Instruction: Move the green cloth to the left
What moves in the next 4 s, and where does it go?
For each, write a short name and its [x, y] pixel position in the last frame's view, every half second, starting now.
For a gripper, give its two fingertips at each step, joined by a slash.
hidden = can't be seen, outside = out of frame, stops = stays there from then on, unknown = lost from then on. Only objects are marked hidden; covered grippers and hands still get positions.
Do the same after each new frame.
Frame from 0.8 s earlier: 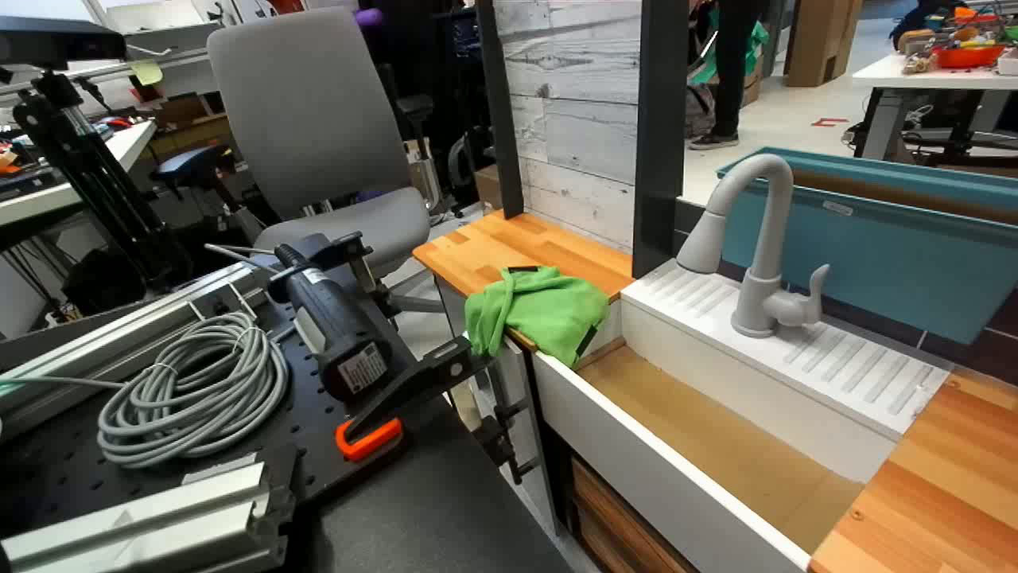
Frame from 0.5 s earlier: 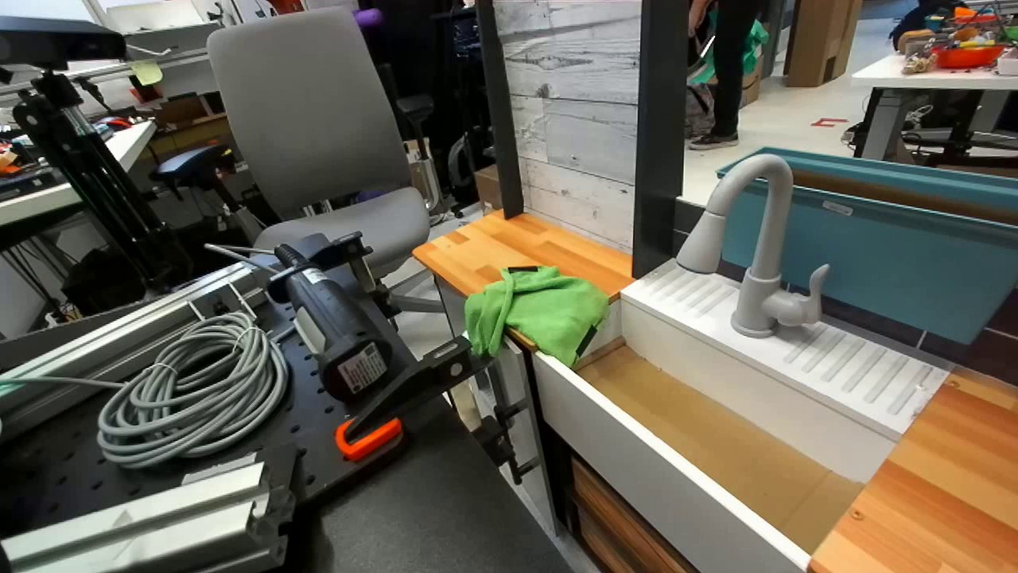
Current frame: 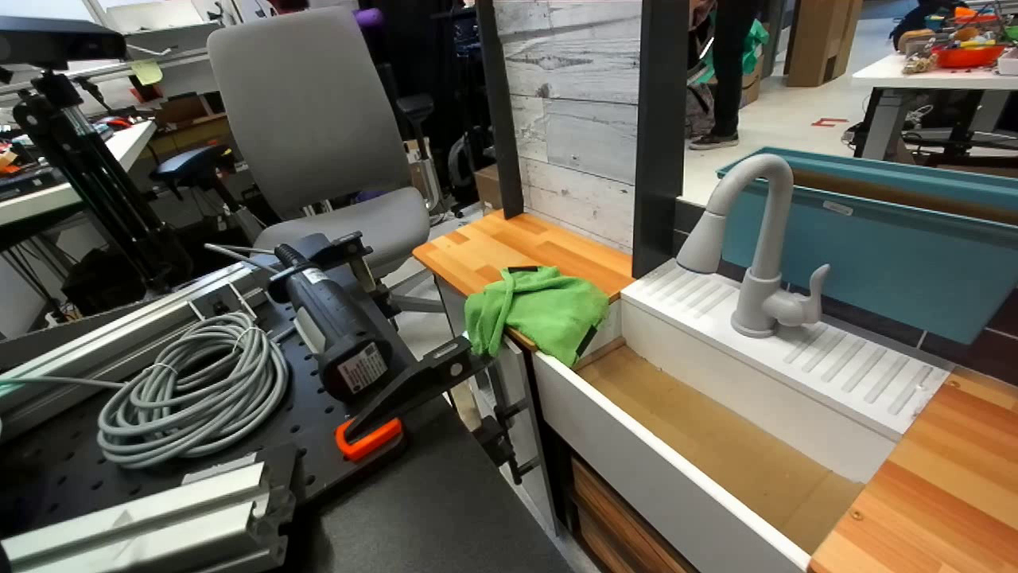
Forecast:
green cloth: [536, 314] [536, 314] [536, 314] [536, 314] [536, 314] [537, 309] [521, 291] [496, 267] [480, 253]
gripper: outside/[302, 7] [458, 107]/[462, 91] [514, 216]/[516, 187] [523, 217]/[524, 186] [521, 285]/[521, 253] [534, 326]/[533, 293] [522, 308]/[517, 279] [498, 280]/[488, 257] [484, 265]/[472, 245]

